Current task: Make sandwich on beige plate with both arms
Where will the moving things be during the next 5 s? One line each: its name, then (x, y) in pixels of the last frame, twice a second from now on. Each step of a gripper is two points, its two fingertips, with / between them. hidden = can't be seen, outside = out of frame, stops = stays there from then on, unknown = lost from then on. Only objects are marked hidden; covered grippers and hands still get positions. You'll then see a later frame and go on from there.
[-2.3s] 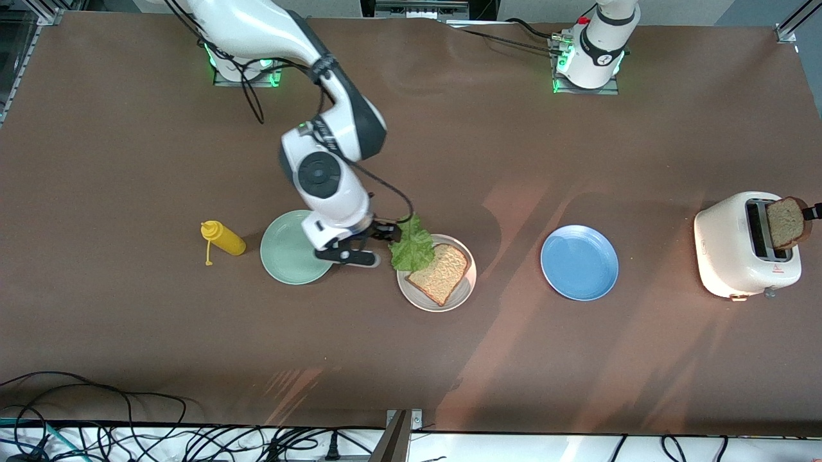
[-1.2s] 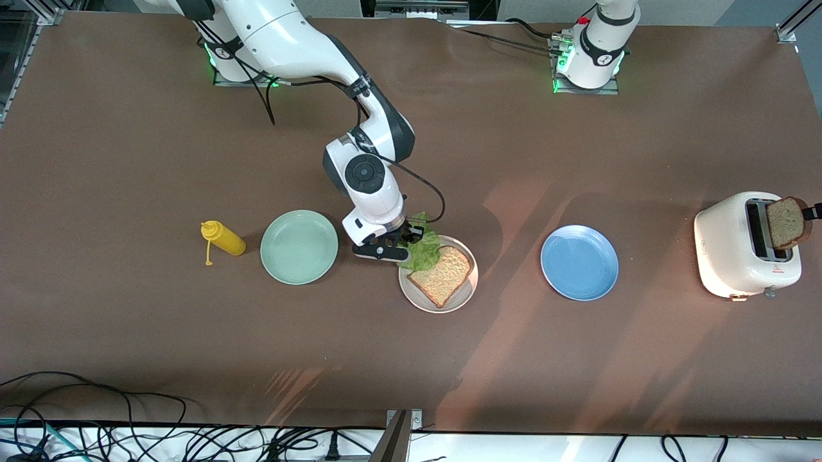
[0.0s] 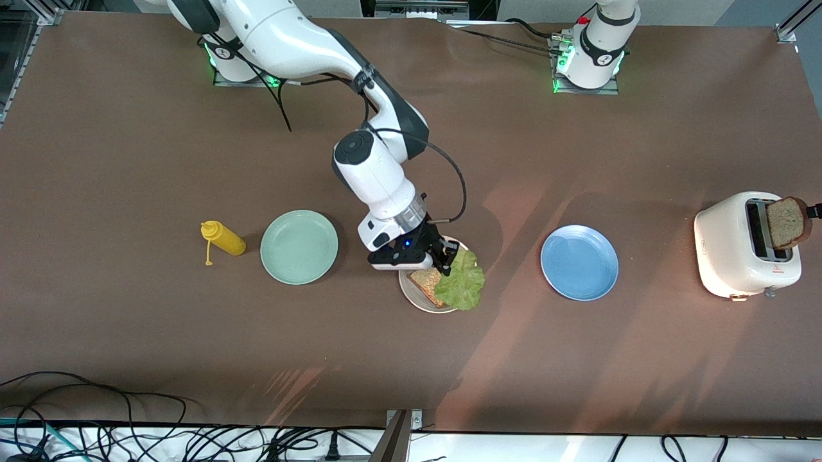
green lettuce leaf: (460, 280) (446, 291) stops
robot's right gripper: (445, 273)/(446, 273) (431, 286)/(432, 286) (429, 291)/(432, 291) (416, 283)/(443, 284) (349, 260)/(386, 261) (242, 256)/(277, 237) (163, 245)/(186, 210) (163, 253)/(170, 215) (195, 264)/(198, 229) (215, 266)/(217, 233) (229, 264)/(231, 240)

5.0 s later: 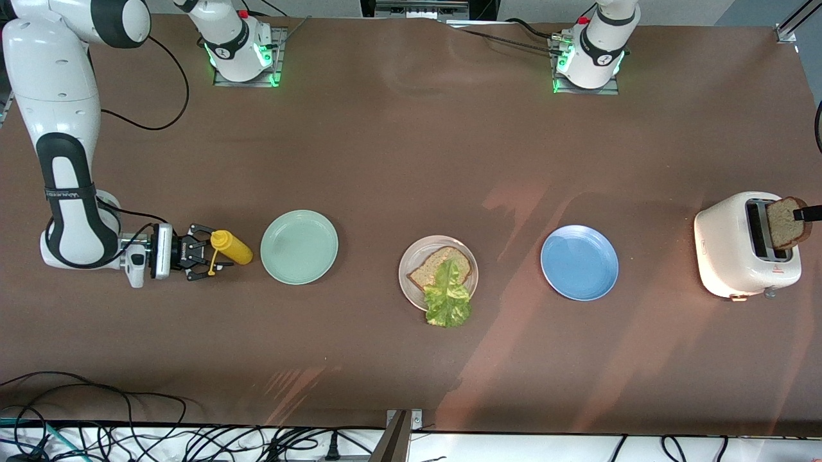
yellow mustard bottle: (231, 248) (240, 252) (245, 251) (245, 250) (245, 250) (263, 258) (284, 267) (323, 261) (356, 234) (367, 225) (374, 232)
robot's right gripper: (231, 263)/(232, 242) (239, 259)/(239, 259) (242, 261)/(242, 245) (239, 264)/(238, 230) (249, 270)/(250, 238) (255, 276)/(257, 262) (268, 269)/(270, 260) (310, 253)/(314, 244) (342, 231)/(346, 223) (357, 218)/(360, 211) (357, 233)/(360, 226)

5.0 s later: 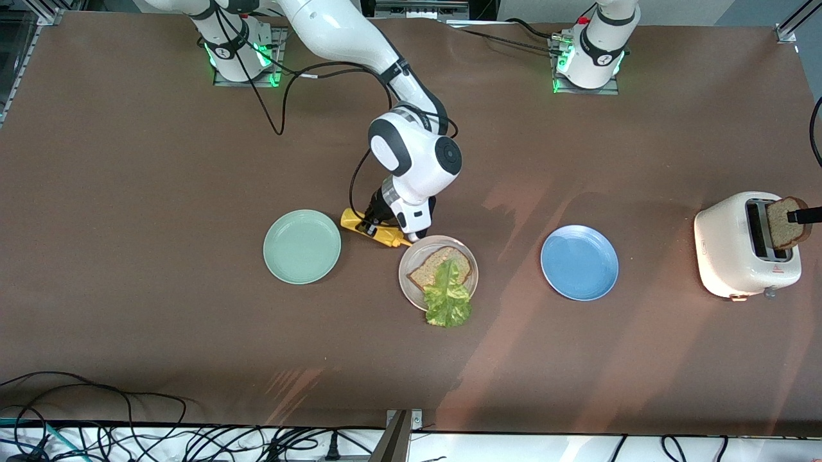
yellow mustard bottle: (374, 230) (371, 256) (359, 263) (346, 271) (308, 275) (256, 270) (227, 264) (223, 263) (237, 265) stops
slice of toast: (787, 223) (787, 223) (787, 223) (787, 223) (787, 223) (797, 219) (769, 214) (686, 224) (549, 262) (466, 294) (438, 296)
robot's left gripper: (791, 217)/outside (796, 217)/outside (784, 221)/outside (780, 220)/(814, 215) (790, 218)/(797, 217) (807, 215)/(813, 215) outside (699, 198)/(702, 197) (555, 250)/(557, 249) (471, 283)/(474, 281) (440, 282)/(442, 280)
robot's right gripper: (357, 230)/(360, 223) (354, 260)/(356, 253) (352, 264)/(354, 256) (328, 271)/(332, 262) (292, 268)/(294, 258) (251, 271)/(251, 261) (228, 266)/(226, 257) (235, 267)/(233, 258) (249, 270)/(247, 261) (242, 277)/(240, 258) (203, 284)/(201, 251)

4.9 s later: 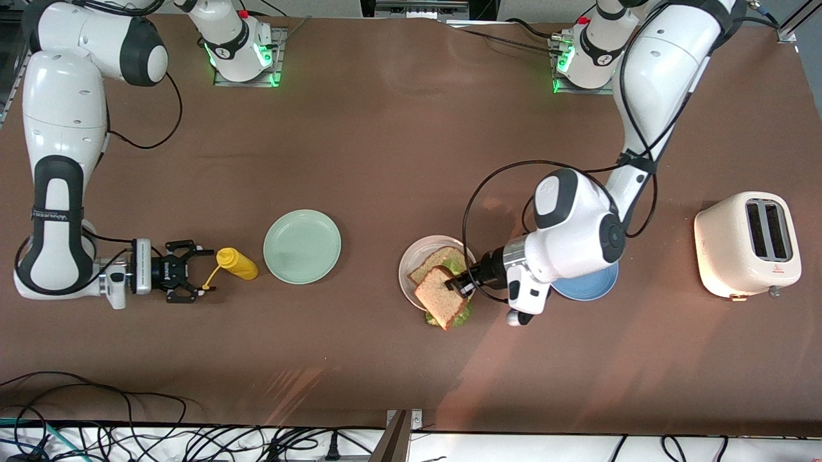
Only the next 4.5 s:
robot's left gripper: (447, 284)/(449, 282) (435, 280)/(438, 278) (434, 278)/(439, 274) (437, 284)/(458, 266) (466, 286)/(489, 265) (537, 285)/(565, 264) (630, 262)/(666, 241) (670, 249)/(712, 231) (712, 248)/(753, 231) (718, 248)/(758, 230)
robot's right gripper: (215, 286)/(213, 253) (148, 274)/(149, 237) (91, 252)/(113, 218) (84, 221)/(124, 206) (93, 203)/(137, 203) (90, 199)/(134, 202) (54, 183)/(103, 186) (51, 191)/(101, 192) (67, 181)/(116, 183) (67, 181)/(117, 183)

